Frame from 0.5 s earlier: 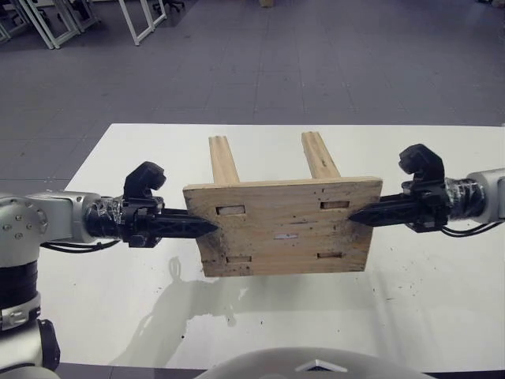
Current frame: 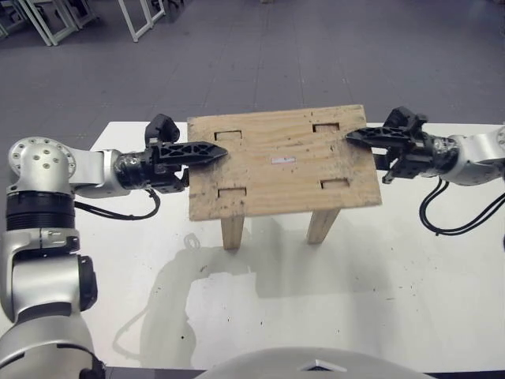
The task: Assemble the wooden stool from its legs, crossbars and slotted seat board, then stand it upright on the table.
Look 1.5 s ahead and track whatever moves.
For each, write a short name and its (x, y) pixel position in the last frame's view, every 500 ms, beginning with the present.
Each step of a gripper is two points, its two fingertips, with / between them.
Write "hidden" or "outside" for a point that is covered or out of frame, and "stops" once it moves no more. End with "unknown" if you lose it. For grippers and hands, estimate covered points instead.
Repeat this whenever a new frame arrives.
wooden stool: (282, 170) (274, 150) stops
left gripper: (228, 152)/(222, 167) (214, 119)/(212, 146) (188, 139)/(206, 141) (172, 169)/(219, 166)
right gripper: (345, 137)/(348, 156) (345, 131)/(344, 156) (372, 161)/(357, 169) (394, 190)/(353, 189)

